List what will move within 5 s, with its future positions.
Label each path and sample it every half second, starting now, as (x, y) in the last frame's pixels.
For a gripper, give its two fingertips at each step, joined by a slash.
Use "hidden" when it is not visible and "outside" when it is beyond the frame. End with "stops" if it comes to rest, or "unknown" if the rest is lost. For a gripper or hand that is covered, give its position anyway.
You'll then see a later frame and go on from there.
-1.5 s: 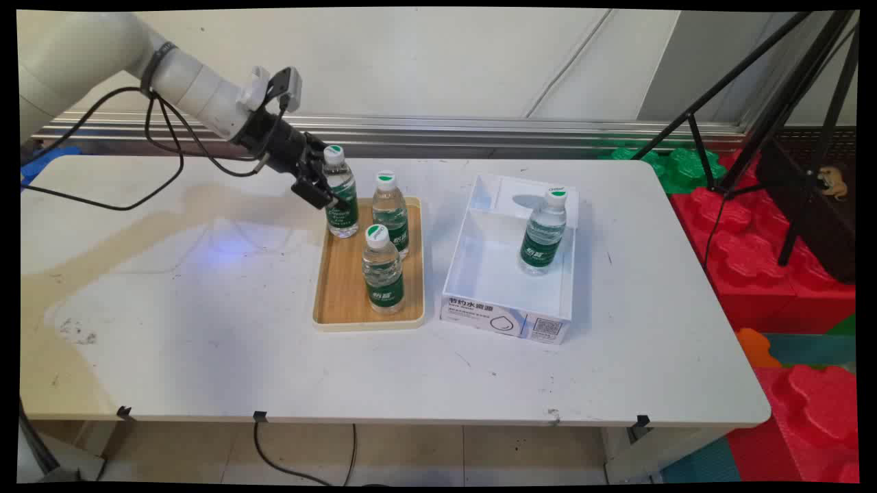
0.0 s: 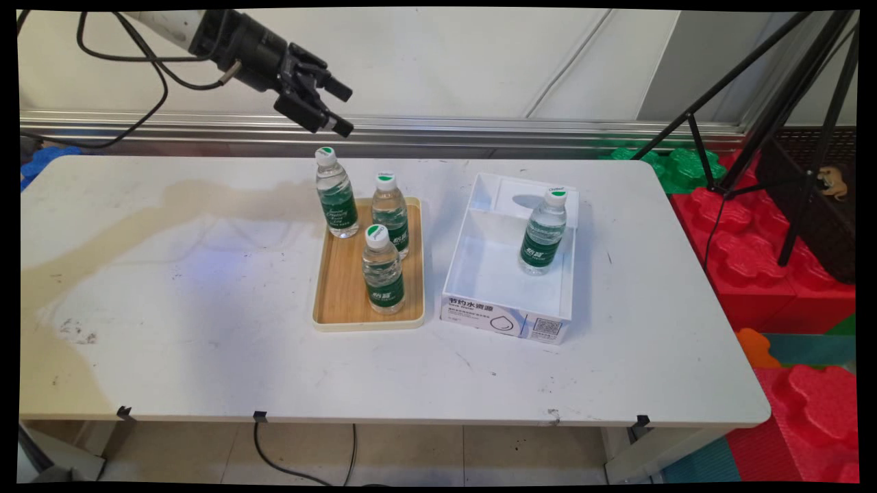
water bottle with green label: (543, 233) (543, 233) (543, 233) (543, 233) (543, 233) (543, 233) (543, 233) (546, 233) (548, 226) (542, 212) (523, 187)
black robot gripper: (349, 131)/(348, 96) (387, 144)/(392, 102) (447, 165)/(450, 120) (497, 192)/(497, 145) (523, 220)/(522, 175) (540, 240)/(539, 197) (550, 250)/(551, 208) (557, 247)/(556, 220) (559, 241)/(556, 214) (551, 226)/(550, 198) (534, 203)/(533, 173)

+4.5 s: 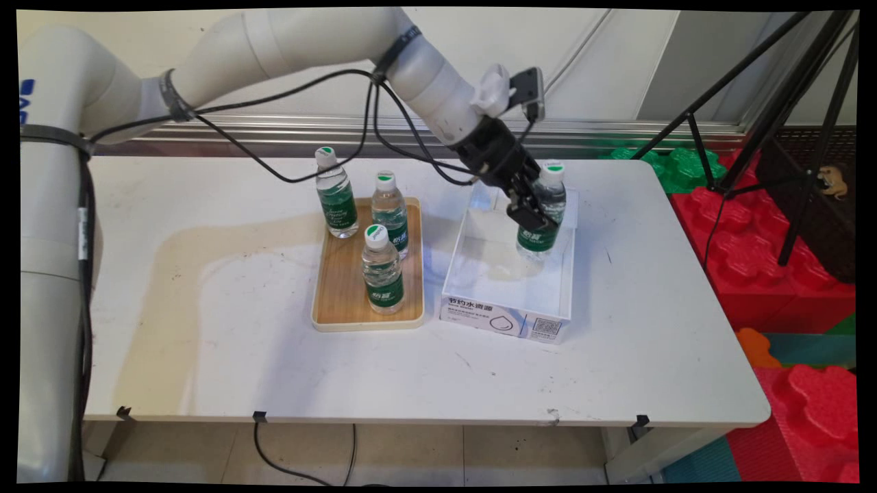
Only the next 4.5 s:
water bottle with green label: (543, 214) (525, 189) (491, 155) (434, 126) (376, 119) (335, 135) (312, 168) (307, 198) (321, 228) (334, 255)
black robot gripper: (552, 227)/(551, 200) (536, 206)/(535, 176) (500, 170)/(500, 138) (445, 140)/(446, 109) (384, 132)/(387, 101) (341, 148)/(345, 118) (319, 182)/(323, 152) (314, 213)/(317, 183) (328, 241)/(331, 212) (341, 267)/(344, 238)

